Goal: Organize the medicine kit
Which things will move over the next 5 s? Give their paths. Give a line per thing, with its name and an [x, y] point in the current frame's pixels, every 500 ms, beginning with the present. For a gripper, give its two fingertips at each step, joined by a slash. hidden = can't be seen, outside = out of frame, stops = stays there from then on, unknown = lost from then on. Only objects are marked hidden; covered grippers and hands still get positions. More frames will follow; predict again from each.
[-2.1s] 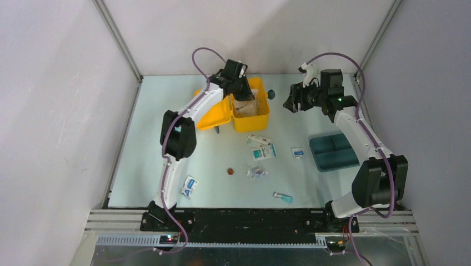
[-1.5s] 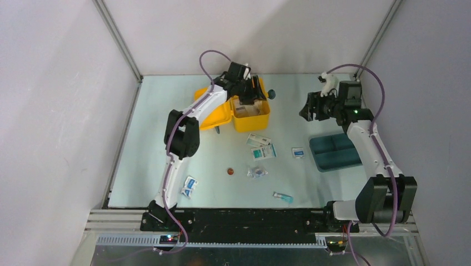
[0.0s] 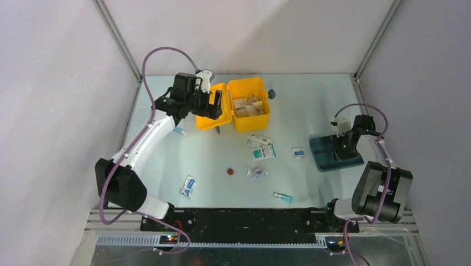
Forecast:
small clear plastic bag: [257, 173] [257, 173] [257, 173] [257, 173] [257, 173] [257, 173] [255, 172] [259, 159] [262, 141] [258, 127] [255, 113]
robot's left gripper: [203, 107]/[221, 112] [203, 109]/[221, 114] [201, 111]/[220, 118] [209, 126]/[221, 138] [205, 133]/[217, 146] [202, 137]/[216, 146] [200, 136]/[215, 144] [194, 130]/[210, 136] [193, 121]/[210, 128] [192, 109]/[209, 116] [190, 110]/[207, 118]
robot's right gripper: [334, 159]/[341, 157] [326, 150]/[337, 154] [326, 148]/[335, 154] [295, 132]/[304, 131] [264, 165]/[261, 153] [261, 178]/[254, 167] [258, 175]/[253, 167] [258, 172]/[254, 165] [259, 132]/[259, 125] [252, 98]/[256, 94] [249, 105]/[258, 100]

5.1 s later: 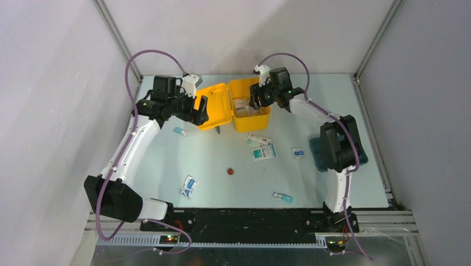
robot's left gripper: [191, 110]/[208, 118] [192, 110]/[209, 117] [196, 97]/[213, 103] [196, 114]/[212, 120] [191, 126]/[208, 132] [185, 140]/[203, 143] [184, 141]/[202, 140] [186, 122]/[204, 121] stops
robot's right gripper: [250, 104]/[259, 99] [257, 114]/[265, 104] [270, 147]/[272, 135] [278, 159]/[282, 147] [282, 167]/[283, 154] [288, 184]/[285, 170] [284, 164]/[291, 154] [320, 140]/[333, 141] [337, 146]/[345, 150] [335, 145]/[343, 150] [302, 130]/[309, 131]

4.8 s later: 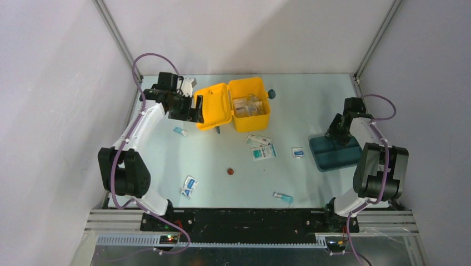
dark teal divided tray: [336, 151] [336, 151] [336, 151] [336, 151] [336, 151] [336, 151] [336, 151] [336, 151] [337, 150] [315, 118] [267, 95]
robot's left gripper: [186, 119]/[203, 121] [187, 119]/[204, 121] [185, 124]/[202, 127] [183, 123]/[200, 129] [179, 124]/[194, 133] [187, 132]/[200, 143] [188, 125]/[204, 132] [211, 98]/[227, 104] [206, 100]/[222, 106] [201, 104]/[219, 111] [186, 105]/[204, 115]
robot's right gripper: [327, 138]/[335, 143] [271, 134]/[277, 130] [266, 138]/[272, 133] [269, 147]/[274, 139] [284, 166]/[284, 154] [286, 159]/[290, 148] [315, 146]/[329, 150] [333, 148]/[343, 154] [335, 151]/[337, 153] [322, 125]/[322, 125] [260, 90]/[260, 90]

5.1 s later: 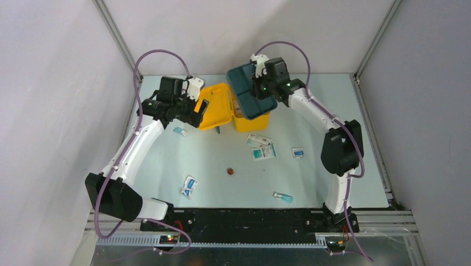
robot's right gripper: [253, 93]/[253, 93] [248, 89]/[248, 89] [247, 97]/[247, 97] [248, 99]/[248, 99] [249, 99]/[249, 99] [255, 102]/[255, 102] [250, 102]/[257, 101] [261, 92]/[276, 88] [272, 148]/[273, 140] [267, 155]/[267, 144] [265, 152]/[265, 151]

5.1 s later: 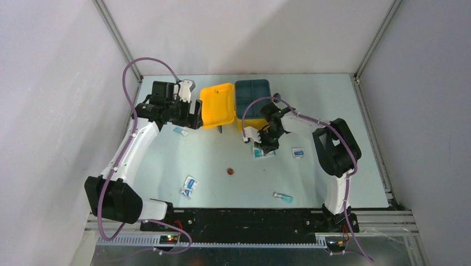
white and teal flat packet: [263, 151] [266, 129] [262, 100] [257, 89] [250, 86] [243, 84] [251, 84] [257, 87] [257, 96] [256, 104] [256, 104]
white bandage strips: [259, 143] [260, 124] [261, 98] [259, 88] [252, 86] [245, 83] [253, 83] [259, 86] [260, 93] [261, 97] [261, 97]
robot's right gripper: [265, 152]/[265, 152] [267, 129]/[267, 129] [259, 93]/[259, 93] [253, 90]/[253, 90] [245, 86]/[245, 86] [243, 86]/[243, 86] [252, 86]/[252, 86] [257, 88]/[257, 88] [257, 98]/[259, 98] [257, 102]/[265, 103] [252, 101]/[261, 102]

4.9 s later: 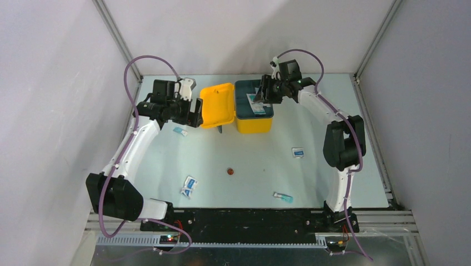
yellow medicine box with hinged lid: [238, 107] [238, 107] [240, 107] [245, 107] stops
dark teal divided tray: [254, 99] [254, 99] [257, 99] [262, 97] stops
white and teal flat packet: [256, 104] [258, 104] [262, 103] [269, 102] stops
robot's right gripper: [254, 101]/[263, 102] [249, 106]/[257, 106] [259, 103]/[259, 103] [263, 101]/[264, 101] [262, 103]/[262, 103] [264, 102]/[264, 102] [265, 100]/[265, 100] [266, 101]/[266, 101] [265, 102]/[265, 102] [264, 104]/[267, 104] [268, 100]/[269, 100]

